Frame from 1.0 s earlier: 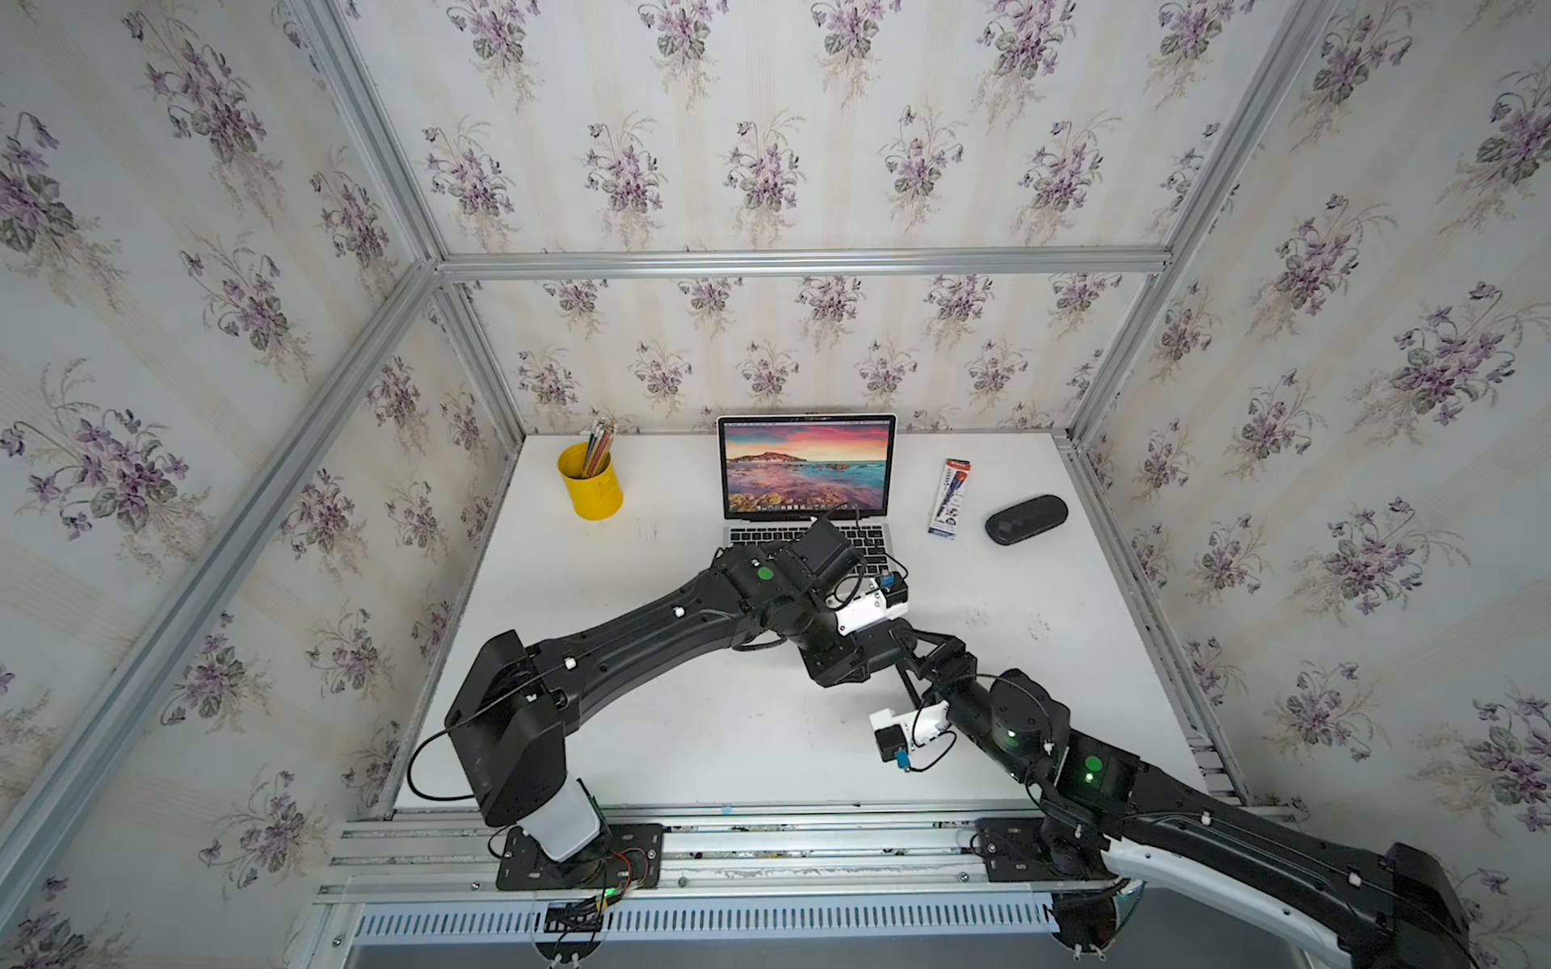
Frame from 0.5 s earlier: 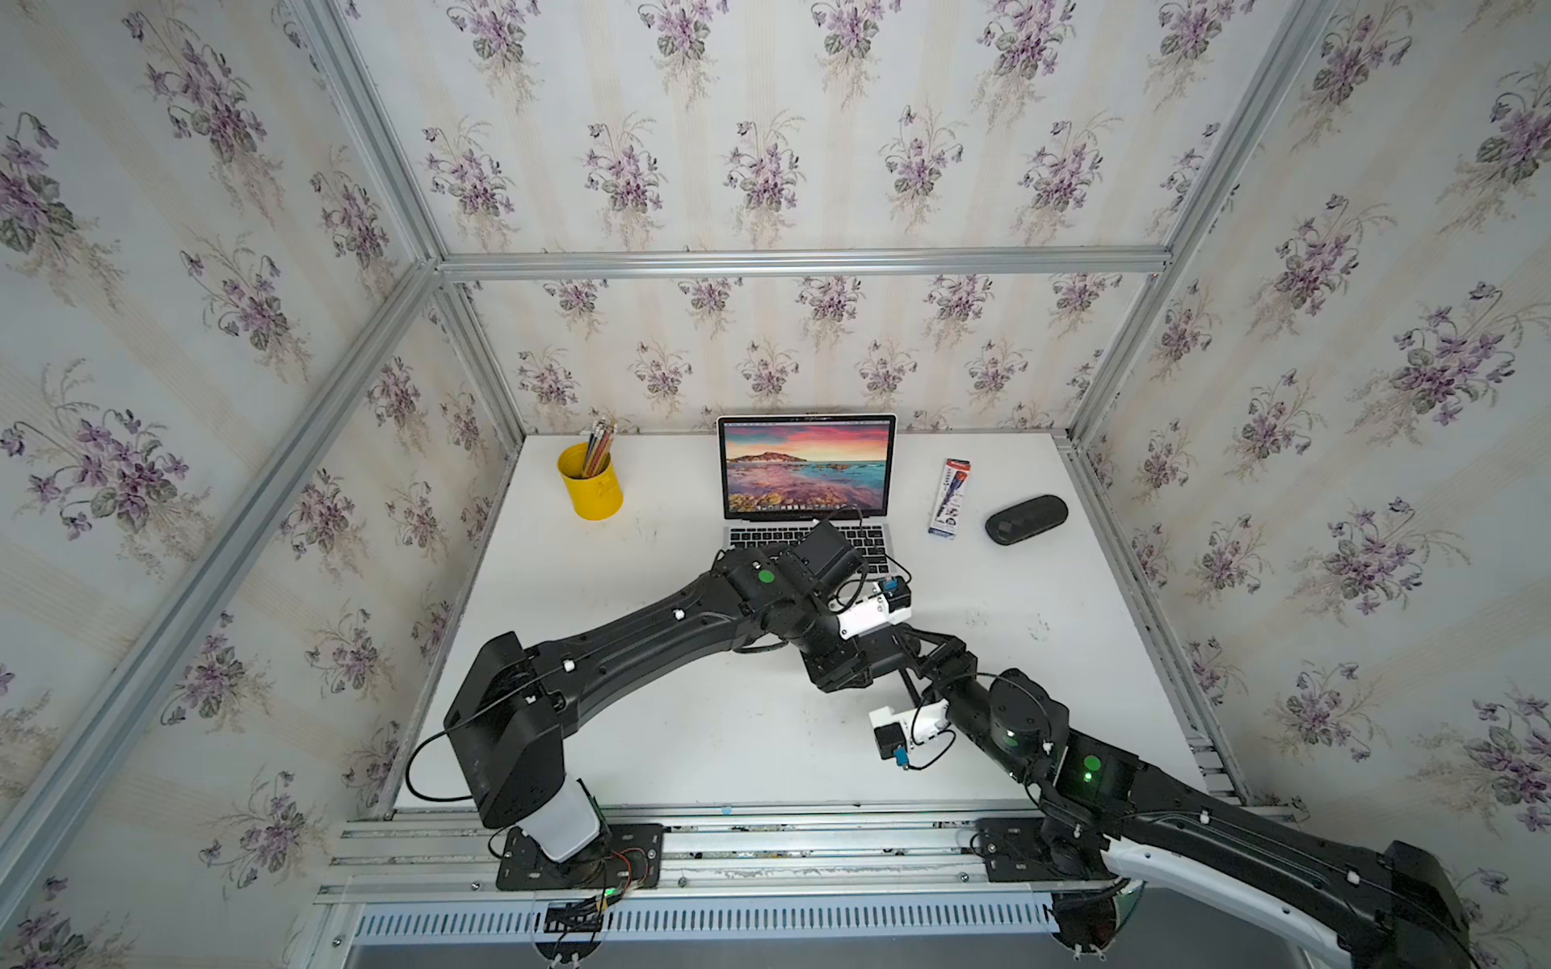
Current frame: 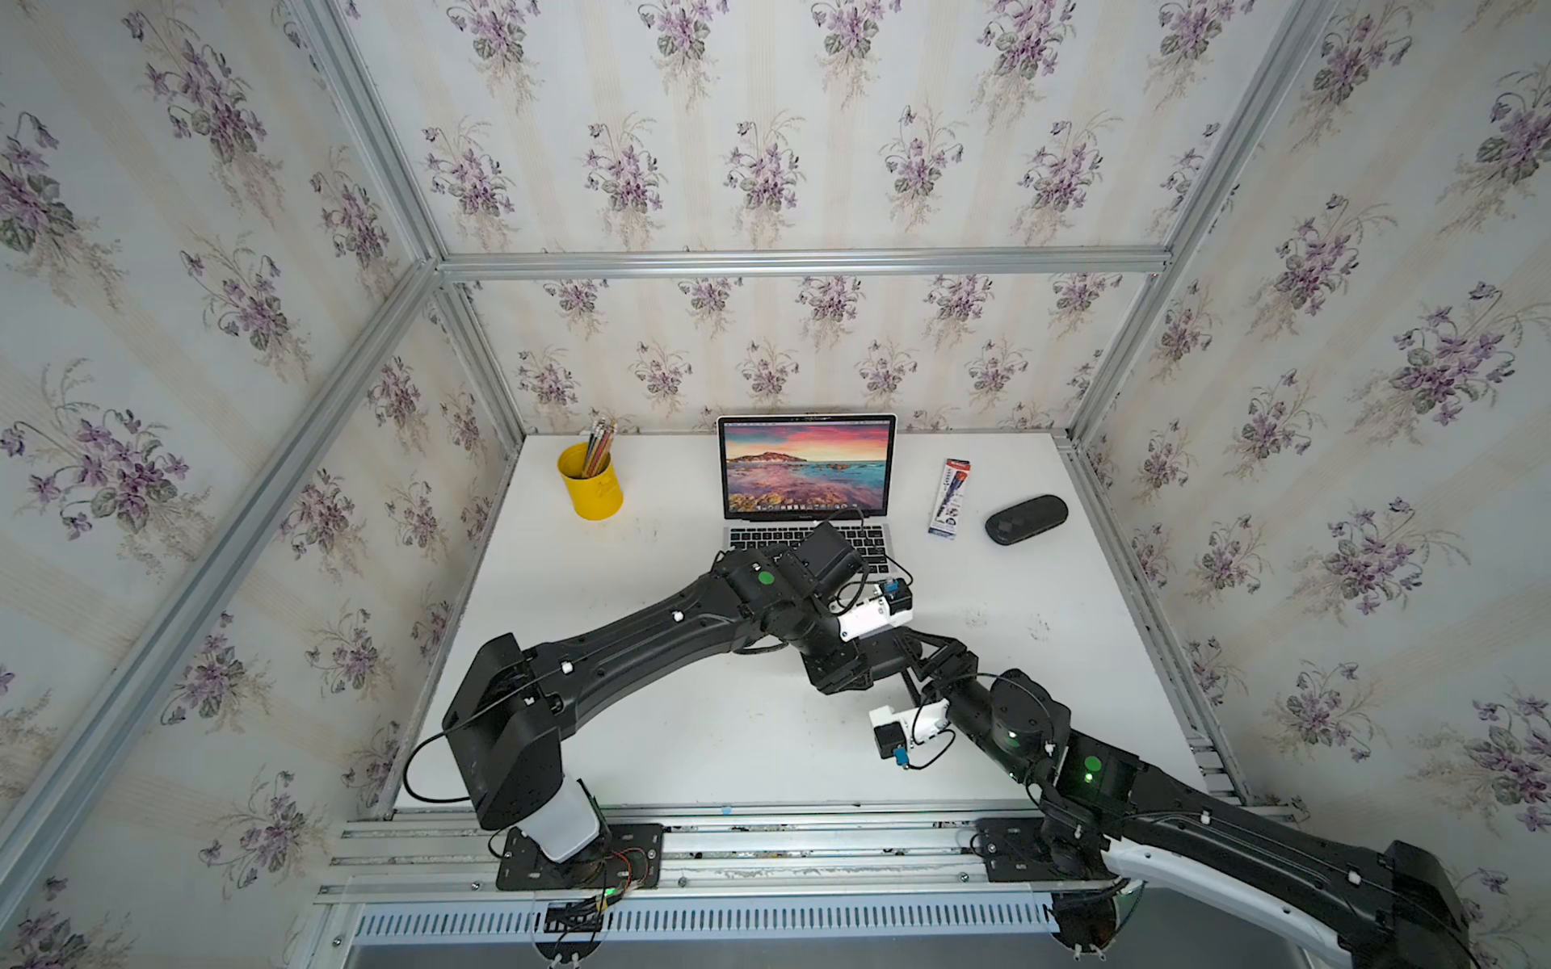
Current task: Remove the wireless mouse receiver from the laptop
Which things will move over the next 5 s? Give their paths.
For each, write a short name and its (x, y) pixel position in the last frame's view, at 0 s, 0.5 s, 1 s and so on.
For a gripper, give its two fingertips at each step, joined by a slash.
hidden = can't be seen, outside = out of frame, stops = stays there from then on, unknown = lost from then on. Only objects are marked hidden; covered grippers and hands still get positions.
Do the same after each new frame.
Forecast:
black wireless mouse: (885, 652) (887, 654) (887, 656) (885, 656) (886, 654) (889, 649) (889, 649) (884, 646) (880, 643) (899, 613) (941, 558)
robot's left gripper: (855, 650)/(870, 685) (855, 651)/(869, 686) (854, 650)/(869, 685) (854, 650)/(869, 686) (854, 648)/(869, 684) (855, 640)/(870, 676) (856, 637)/(871, 673) (853, 631)/(869, 673) (848, 616)/(872, 682) (802, 594)/(834, 662) (725, 541)/(781, 585)
robot's right gripper: (898, 656)/(897, 631) (897, 654)/(897, 633) (900, 652)/(900, 633) (895, 654)/(895, 638) (899, 649)/(899, 636) (903, 647)/(903, 634) (904, 645)/(904, 633) (901, 641)/(902, 629) (899, 642)/(901, 628) (919, 632)/(927, 616) (938, 577)/(953, 568)

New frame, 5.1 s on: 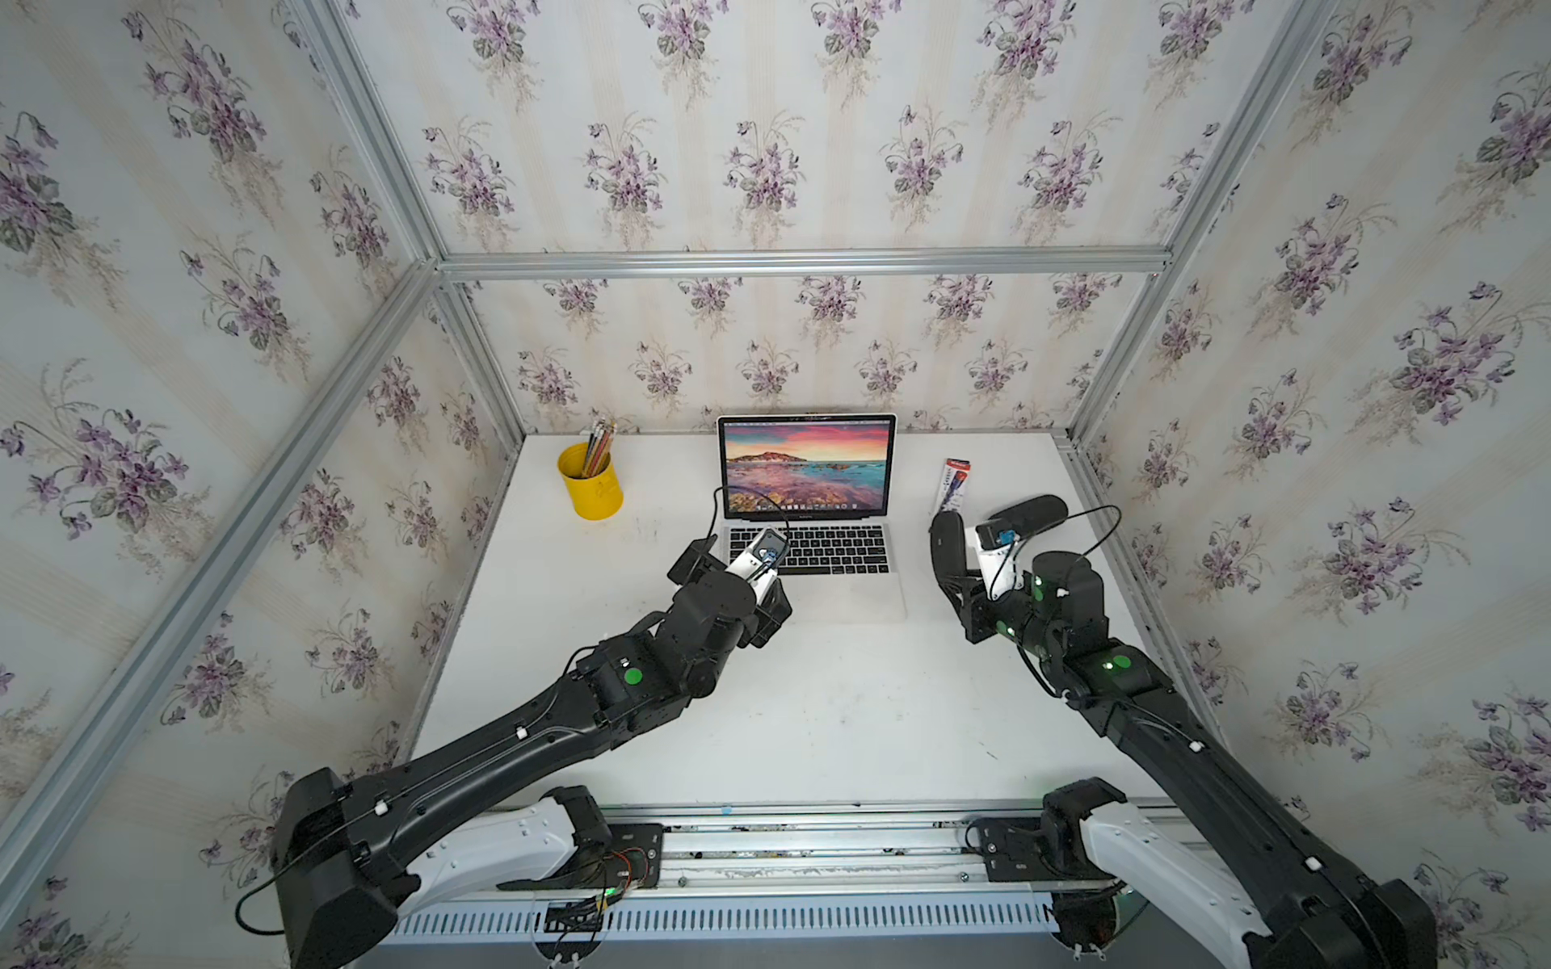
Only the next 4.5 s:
black wireless mouse: (948, 550) (945, 584) (938, 586) stops
robot's left gripper: (717, 539)/(775, 580) (675, 538)/(741, 567) (678, 544)/(741, 573) (678, 549)/(739, 578) (679, 553)/(740, 582) (684, 562)/(744, 591) (691, 567)/(749, 596) (599, 566)/(666, 569) (563, 581)/(624, 579) (584, 562)/(642, 563)
robot's right gripper: (941, 580)/(955, 574) (936, 604)/(944, 607) (932, 606)/(940, 610) (924, 608)/(931, 613) (921, 606)/(928, 611) (912, 587)/(940, 607) (925, 588)/(962, 605) (974, 558)/(1028, 568) (990, 575)/(1048, 584) (989, 551)/(1048, 556)

